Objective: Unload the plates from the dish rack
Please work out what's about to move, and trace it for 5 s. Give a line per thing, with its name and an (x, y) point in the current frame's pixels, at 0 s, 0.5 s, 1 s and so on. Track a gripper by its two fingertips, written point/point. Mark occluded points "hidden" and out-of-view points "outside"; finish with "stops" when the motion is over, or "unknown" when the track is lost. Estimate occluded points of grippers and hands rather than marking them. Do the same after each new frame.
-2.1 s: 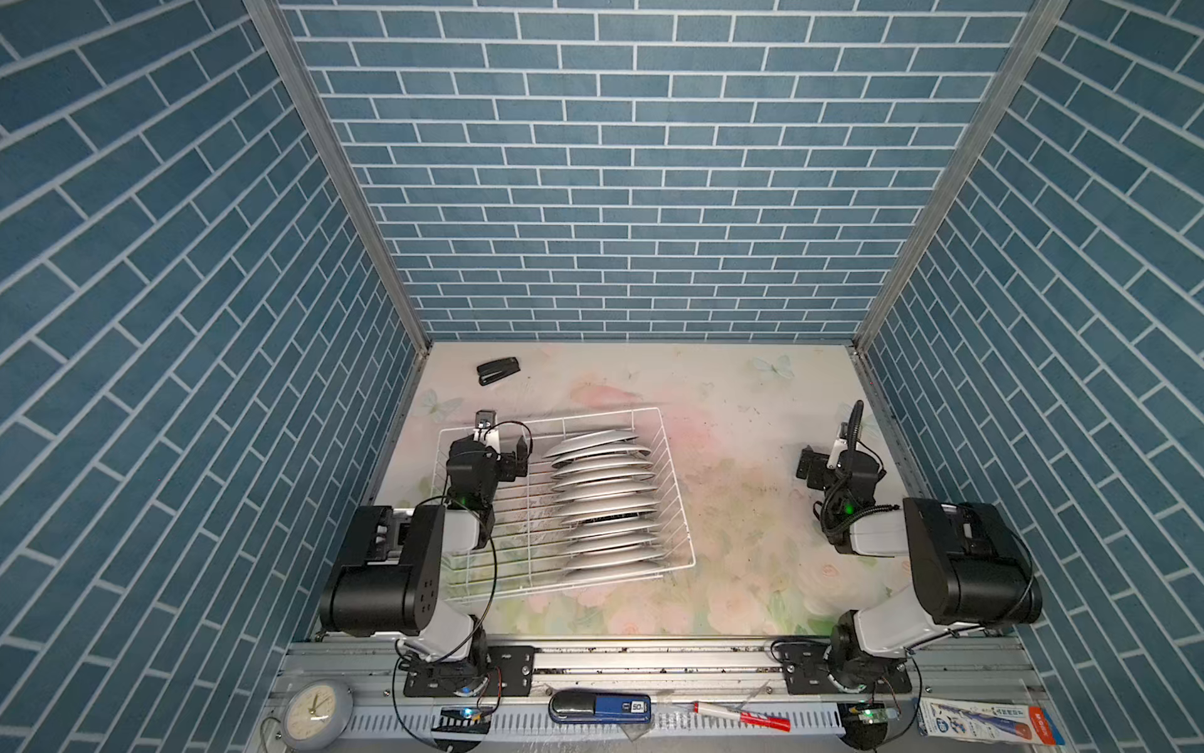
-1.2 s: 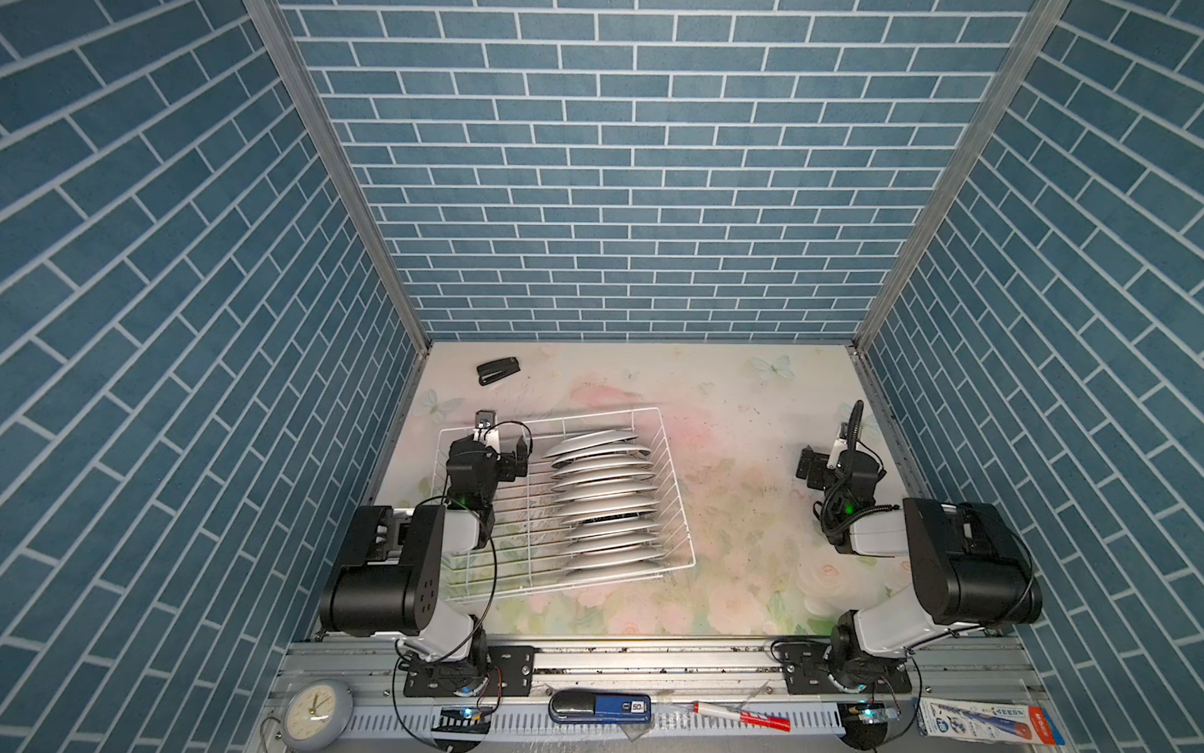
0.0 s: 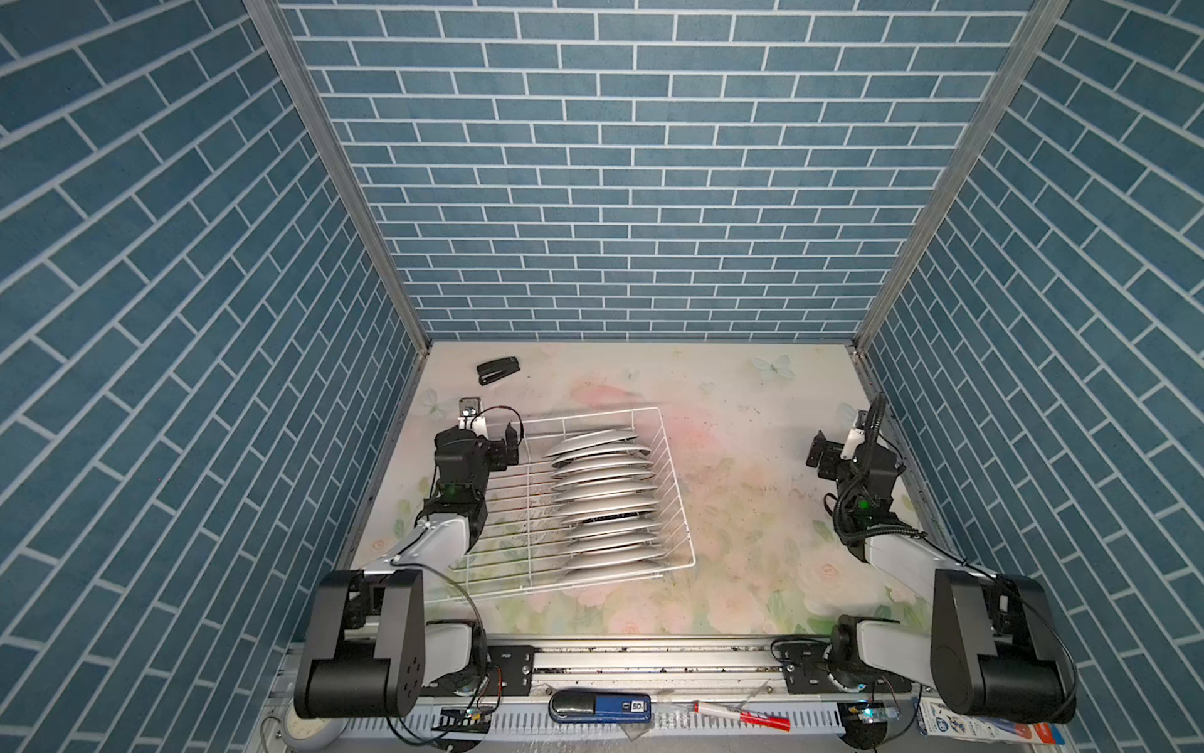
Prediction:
white wire dish rack: (561, 503) (561, 503) (561, 503) (561, 503) (561, 503) (562, 502) (574, 496) (610, 475) (623, 459) (630, 448) (638, 439)
orange sunburst plate: (615, 570) (615, 570) (615, 570) (615, 570) (615, 570) (616, 570) (624, 564) (650, 539) (662, 526) (666, 514) (666, 502)
green-rimmed white plate: (613, 557) (613, 557) (613, 557) (613, 557) (613, 557) (614, 557) (626, 550) (661, 525) (673, 511) (676, 500) (677, 489)
robot's left gripper: (460, 428)/(508, 427) (457, 435)/(506, 424) (444, 479)/(491, 452) (446, 496)/(493, 468) (438, 502)/(484, 471) (432, 509)/(478, 475) (438, 511)/(483, 478) (441, 514)/(486, 481) (446, 514)/(491, 482) (450, 512)/(494, 480) (456, 510)/(499, 479)
robot's right gripper: (821, 435)/(869, 445) (816, 426)/(864, 439) (723, 422)/(759, 421) (663, 432)/(691, 426) (658, 424)/(681, 419) (655, 418)/(672, 414) (664, 413)/(671, 412) (703, 398)/(704, 398) (714, 393)/(715, 394) (732, 389)/(733, 389) (745, 388)/(746, 388)

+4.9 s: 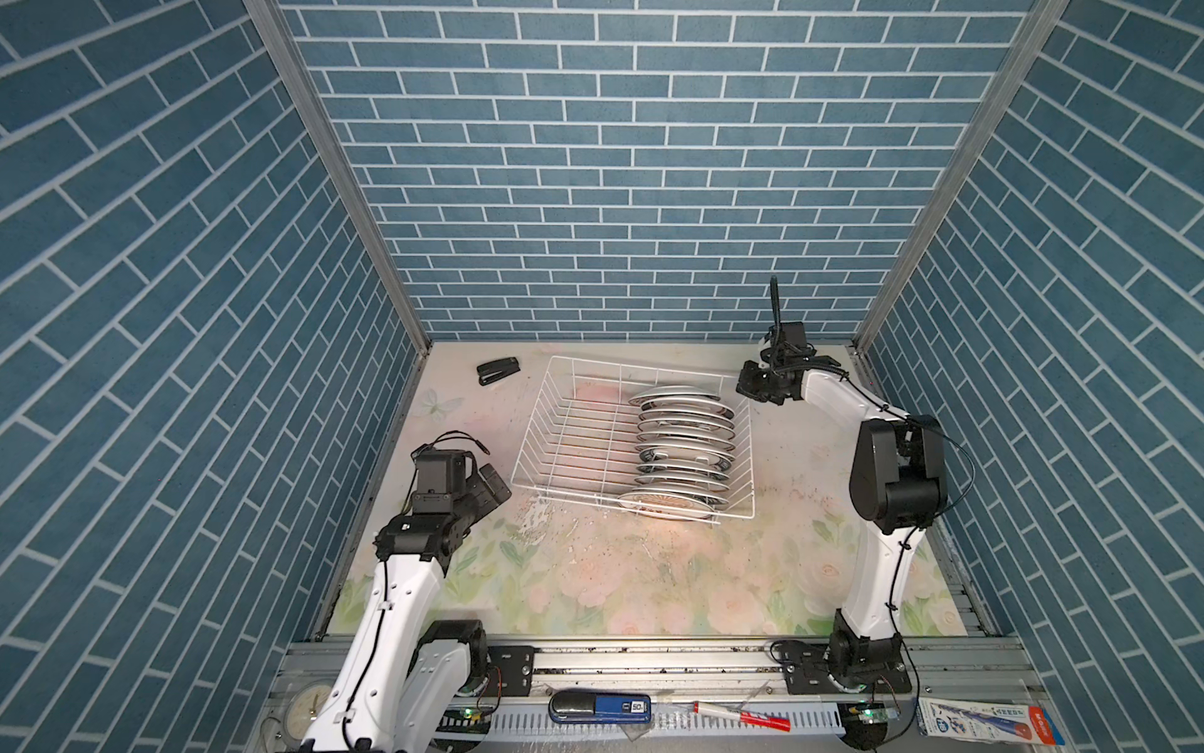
white wire dish rack: (636, 441) (647, 432) (662, 425) (685, 419) (714, 417) (743, 415) (758, 416) (762, 416) stops
orange sunburst plate: (666, 505) (666, 494) (670, 483) (680, 473) (698, 466) (715, 459) (725, 456) stops
green-rimmed white plate: (677, 491) (677, 482) (681, 473) (692, 465) (711, 460) (730, 455) (740, 454) stops
robot's left gripper: (454, 510)/(497, 480) (464, 509)/(506, 480) (485, 510)/(528, 487) (512, 508)/(556, 491) (519, 504)/(563, 488) (524, 503)/(568, 488) (534, 498)/(581, 489) (527, 496)/(576, 489) (511, 496)/(561, 486) (505, 497)/(556, 486) (500, 502)/(550, 490)
robot's right gripper: (741, 388)/(742, 388) (759, 390)/(760, 391) (781, 396)/(783, 397) (808, 402)/(809, 403) (840, 410)/(841, 411) (869, 423)/(870, 424) (879, 428)/(880, 430) (883, 430)/(885, 436) (880, 436)/(888, 455) (881, 435)/(895, 465) (896, 425)/(916, 458)

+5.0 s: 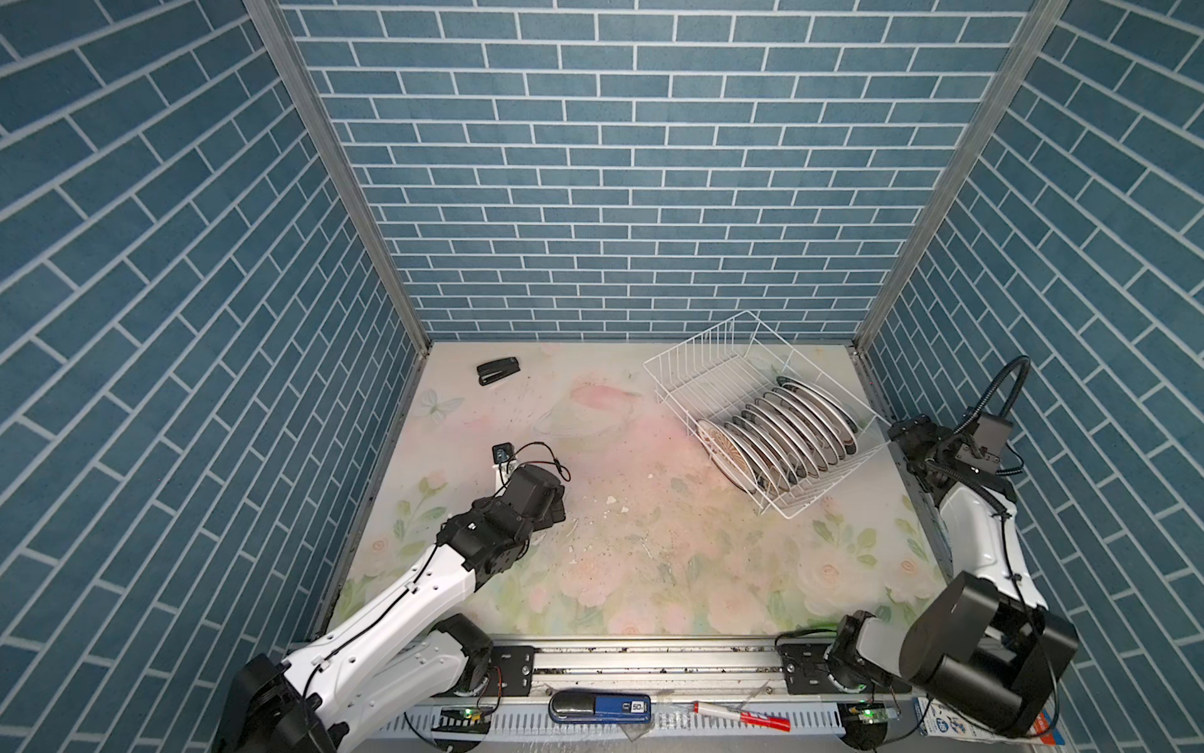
orange sunburst plate: (728, 456) (728, 456) (728, 456) (728, 456) (728, 456) (728, 456) (728, 456) (727, 455) (723, 447) (726, 428) (726, 385)
robot's right gripper: (896, 425)/(916, 458) (835, 413)/(865, 428) (725, 449)/(751, 439) (707, 436)/(724, 427) (703, 425)/(720, 417) (711, 436)/(725, 428) (716, 434)/(724, 429) (728, 428)/(730, 427) (727, 424)/(728, 423) (731, 406)/(733, 405) (761, 367)/(763, 367)

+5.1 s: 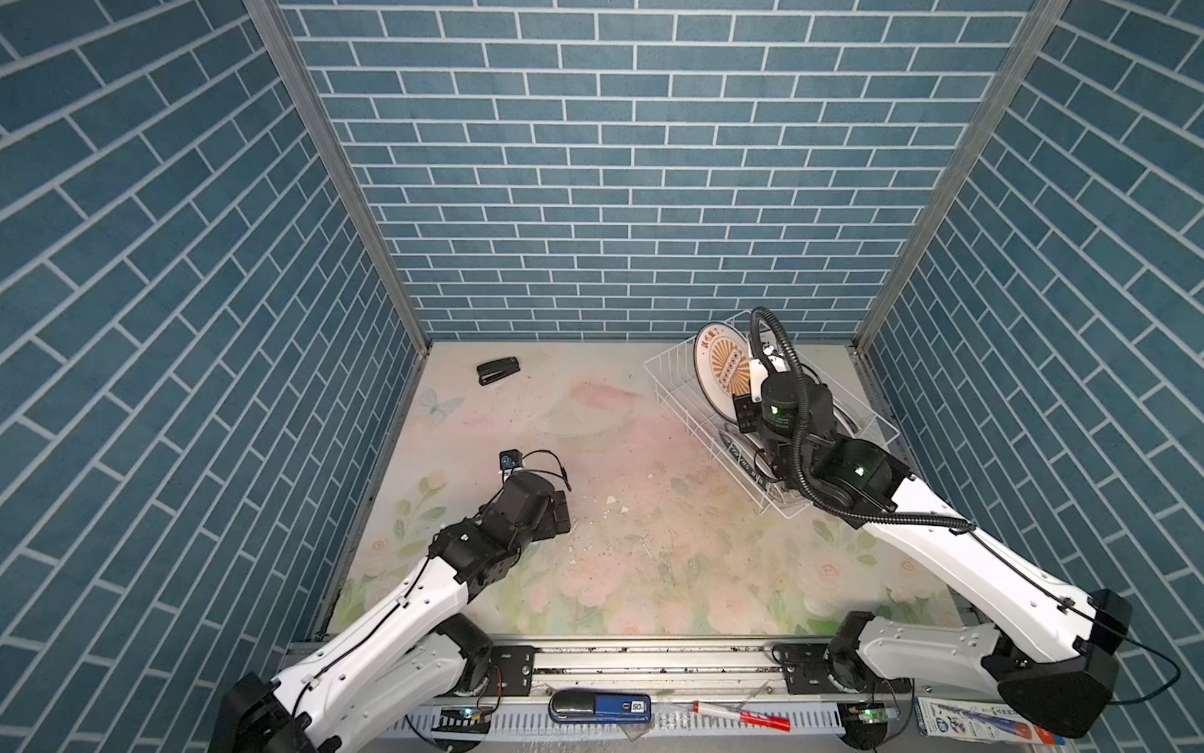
orange sunburst plate: (726, 373) (678, 400) (640, 435) (622, 444) (613, 444) (609, 441) (569, 451) (521, 466) stops
robot's left gripper: (512, 509)/(561, 500) (531, 492)/(578, 488) (555, 480)/(593, 476) (568, 468)/(594, 462) (584, 456)/(592, 453) (582, 449)/(585, 448) (538, 459)/(540, 458) (496, 477)/(497, 475) (495, 468)/(496, 467) (494, 479)/(499, 473) (490, 487)/(501, 475)
robot's right gripper: (756, 368)/(759, 367) (717, 393)/(719, 393) (679, 425)/(680, 425) (660, 435)/(661, 436) (652, 436)/(653, 436) (649, 436)/(651, 437) (654, 437)/(677, 440) (710, 430)/(743, 422) (750, 448)/(785, 442) (756, 454)/(791, 448) (764, 458)/(799, 453)

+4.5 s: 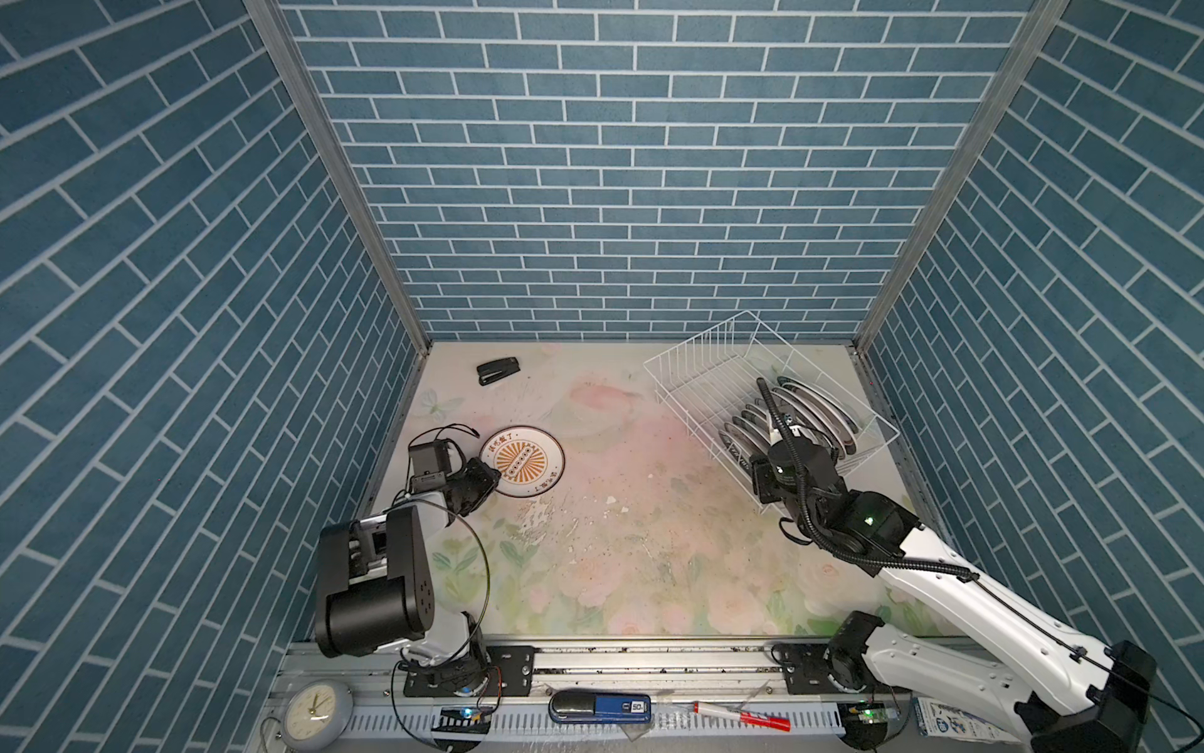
robot's left gripper: (494, 478)/(499, 473) (491, 487)/(501, 476) (479, 490)/(497, 470) (471, 492)/(500, 465) (484, 508)/(517, 481) stops
robot's right gripper: (755, 454)/(790, 447) (764, 458)/(799, 453) (766, 458)/(802, 452) (744, 453)/(774, 443) (740, 448)/(767, 439) (739, 450)/(757, 444) (738, 451)/(762, 443) (729, 451)/(750, 442) (732, 457)/(751, 448) (741, 459)/(756, 453) (751, 455)/(757, 452)

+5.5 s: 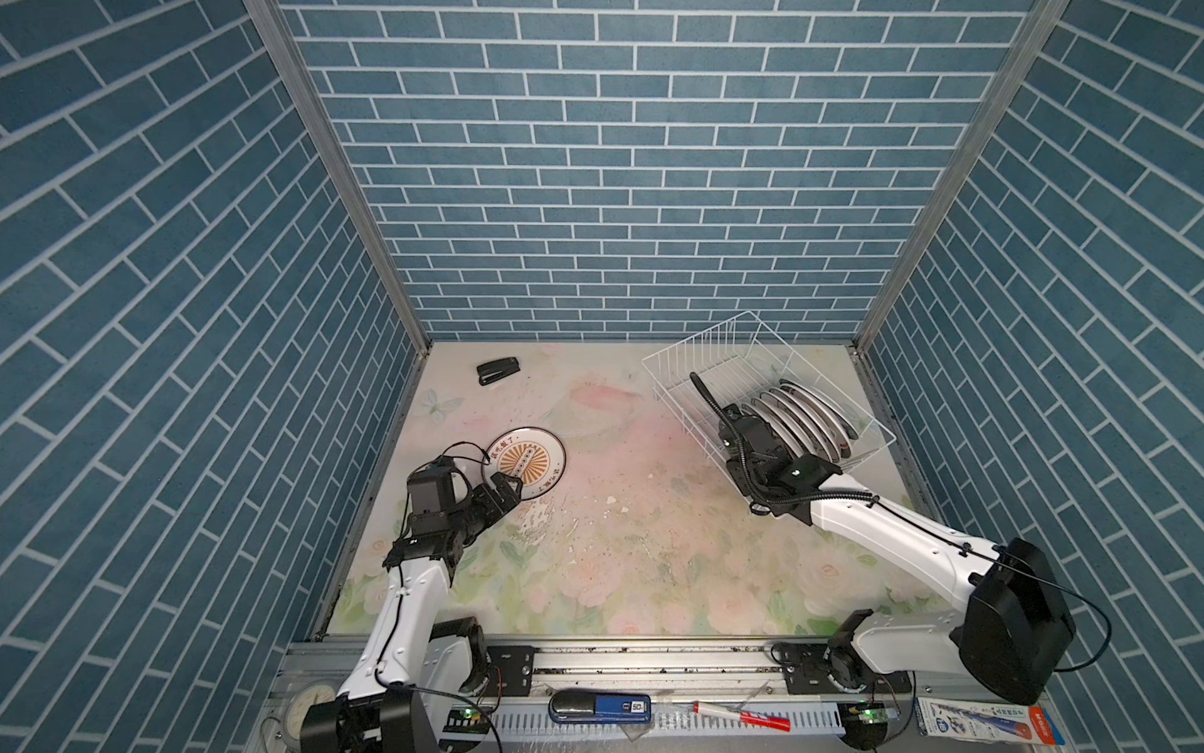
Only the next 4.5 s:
green-rimmed white plate: (747, 450) (740, 428) (710, 415) (663, 435) (629, 451) (611, 454) (595, 454) (581, 455) (566, 457) (528, 463)
robot's left gripper: (489, 508)/(521, 481) (485, 507)/(518, 480) (504, 494)/(534, 473) (525, 480)/(553, 466) (545, 476)/(569, 466) (557, 475)/(575, 466) (565, 470)/(570, 468) (563, 468)/(566, 467) (545, 470)/(546, 469) (491, 481)/(492, 480)
robot's right gripper: (753, 453)/(756, 452) (763, 435)/(766, 434) (736, 414)/(739, 413) (684, 440)/(686, 440) (645, 455)/(646, 456) (624, 452)/(626, 453) (617, 453)/(618, 454) (612, 452)/(616, 455) (624, 444)/(640, 446) (671, 442)/(696, 435)

